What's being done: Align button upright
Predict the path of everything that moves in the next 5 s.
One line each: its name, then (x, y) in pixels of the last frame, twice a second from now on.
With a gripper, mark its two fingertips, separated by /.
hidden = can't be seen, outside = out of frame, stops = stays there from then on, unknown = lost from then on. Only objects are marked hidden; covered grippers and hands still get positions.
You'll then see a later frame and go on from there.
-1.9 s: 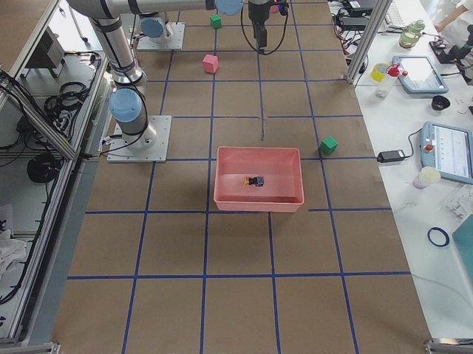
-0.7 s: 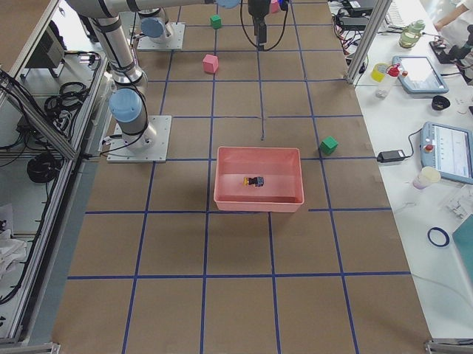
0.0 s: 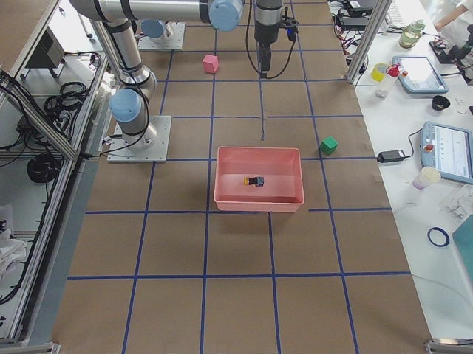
robot's right gripper: (262, 62)/(263, 77) (263, 119)/(264, 137) (262, 142)/(263, 161) (265, 151)/(267, 169) (261, 155)/(263, 174) (261, 157)/(262, 176) (264, 160)/(264, 179) (264, 164)/(265, 182) (263, 164)/(264, 182) (263, 167)/(263, 186) (260, 170)/(261, 188)

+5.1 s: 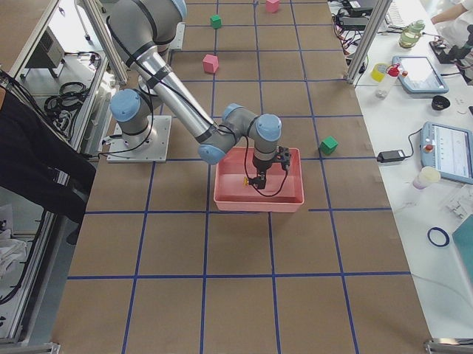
robot's right gripper: (260, 170)/(260, 188) (257, 171)/(258, 189) (255, 173)/(256, 189) (255, 178)/(255, 186) (257, 177)/(258, 182) (258, 174)/(258, 174) (258, 170)/(258, 174) (263, 165)/(263, 178) (260, 165)/(261, 180) (261, 163)/(262, 181) (265, 162)/(266, 181)

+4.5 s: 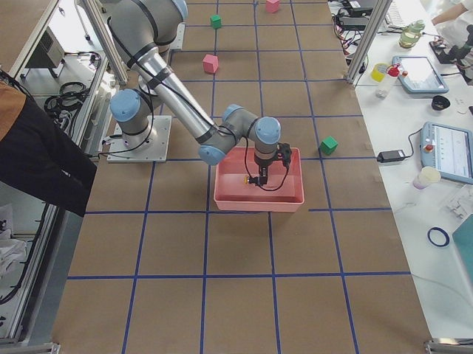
robot's right gripper: (262, 163)/(262, 181) (266, 162)/(266, 181) (266, 160)/(266, 180) (260, 162)/(261, 181) (257, 165)/(259, 183) (256, 166)/(258, 185) (255, 167)/(257, 186) stops

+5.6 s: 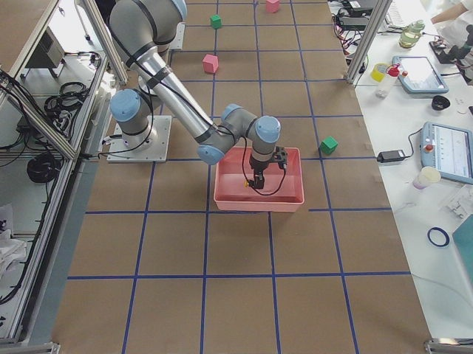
black push button with yellow cap: (253, 184) (254, 181) (254, 178) (254, 176) (256, 175) (265, 160) (270, 135) (272, 102) (267, 79) (258, 68) (256, 70)
robot's right gripper: (254, 169)/(256, 188) (255, 168)/(257, 187) (255, 169)/(257, 187) (254, 175)/(255, 183) (256, 174)/(257, 182) (263, 161)/(264, 169) (275, 130)/(276, 137) (274, 89)/(275, 95) (264, 70)/(266, 75) (256, 68)/(259, 73) (252, 71)/(255, 76)

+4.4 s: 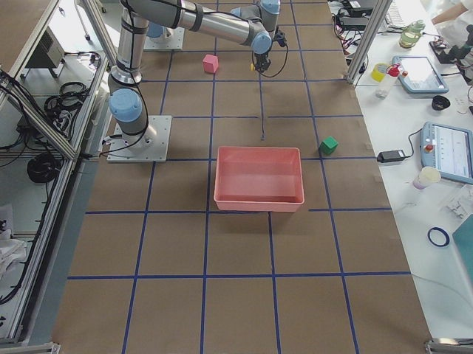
black push button with yellow cap: (259, 67) (257, 70) (254, 72) (252, 74) stops
robot's left gripper: outside outside outside outside/(225, 1) outside/(223, 5) (227, 4)/(227, 14) (232, 25)/(231, 34) (237, 39)/(237, 47) (242, 50)/(242, 58) (243, 60)/(243, 68) (246, 67)/(247, 76)
robot's right gripper: (258, 67)/(261, 72) (253, 71)/(256, 76) (251, 72)/(253, 77) (250, 73)/(253, 78) (250, 65)/(255, 75) (250, 54)/(255, 67) (250, 46)/(254, 60) (253, 44)/(255, 58) stops

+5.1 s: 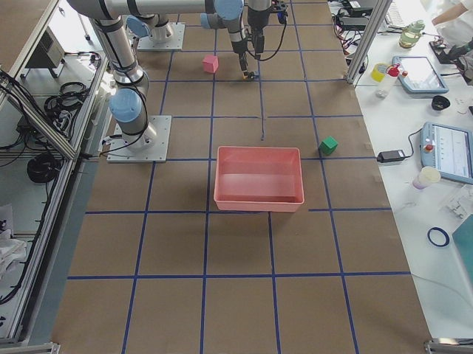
black push button with yellow cap: (251, 75) (251, 75) (251, 75) (249, 72) (247, 67) (245, 62) (246, 58) (244, 63) (244, 66) (245, 67) (247, 68)
robot's left gripper: (247, 68)/(247, 76) (251, 70)/(252, 78) (249, 72)/(250, 80) (247, 76)/(247, 80) (243, 74)/(244, 78) (240, 65)/(244, 68) (241, 61)/(247, 63) (238, 65)/(244, 67) (240, 68)/(247, 69) (245, 68)/(252, 69) (246, 68)/(253, 69)

